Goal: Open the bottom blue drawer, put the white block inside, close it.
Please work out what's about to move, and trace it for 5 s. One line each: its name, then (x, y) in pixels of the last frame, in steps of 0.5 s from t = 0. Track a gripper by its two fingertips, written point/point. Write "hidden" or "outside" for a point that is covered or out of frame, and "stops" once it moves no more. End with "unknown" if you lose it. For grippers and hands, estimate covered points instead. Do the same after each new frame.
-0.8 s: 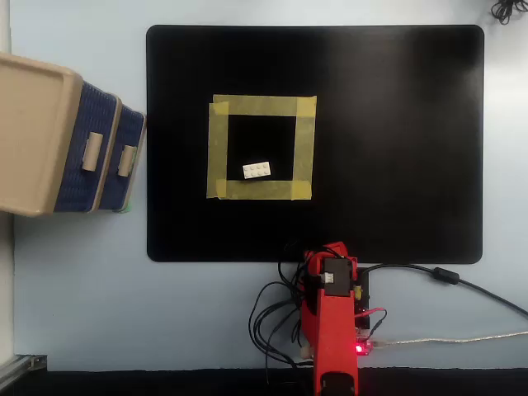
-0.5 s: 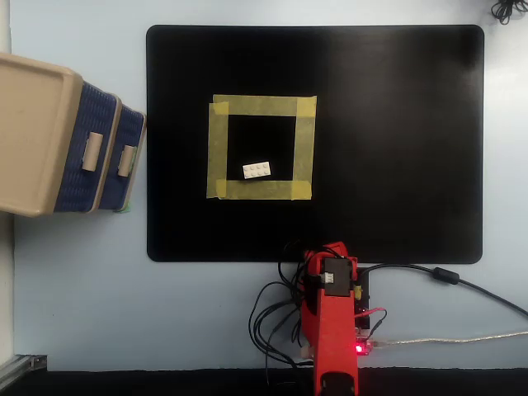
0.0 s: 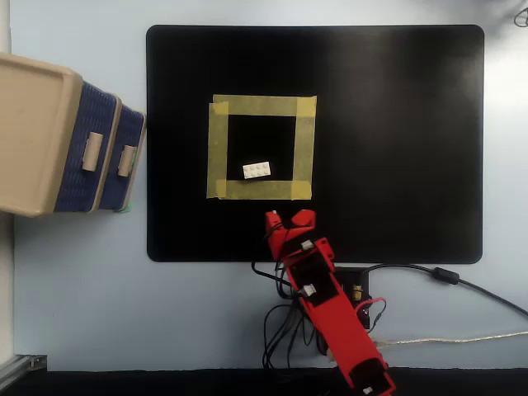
blue drawer with beige handle: (87, 153) (87, 153) (87, 153) (87, 153) (114, 158) (140, 163) stops
red robot gripper: (271, 214)/(310, 213) (191, 188)/(219, 186) (138, 172)/(155, 172) (119, 166)/(132, 168) (144, 168)/(155, 170) (184, 177)/(192, 179) (209, 188)/(217, 187) (230, 181)/(240, 177) (250, 174)/(264, 167) (249, 170)/(262, 164) (249, 166)/(261, 161)

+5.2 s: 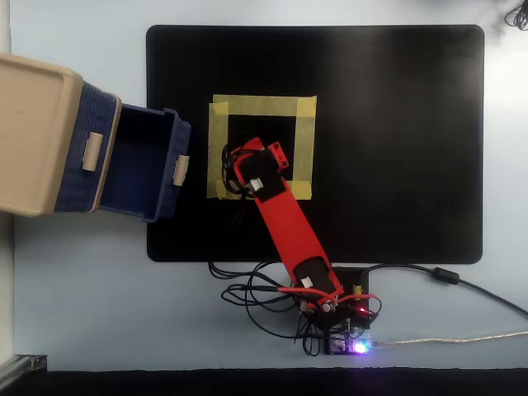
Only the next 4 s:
white block: hidden (155, 163) (140, 156) (138, 147) (127, 145) hidden hidden hidden hidden
blue drawer with beige handle: (140, 163) (140, 163) (140, 163) (137, 162) (117, 159) (87, 153) stops
red robot gripper: (248, 164)/(260, 159) (146, 160)/(159, 168) (137, 158)/(158, 165) (165, 172)/(205, 174) (153, 176)/(164, 175) (138, 172)/(147, 172) (231, 175)/(238, 175) (321, 253)/(329, 252) (317, 264)/(325, 262)

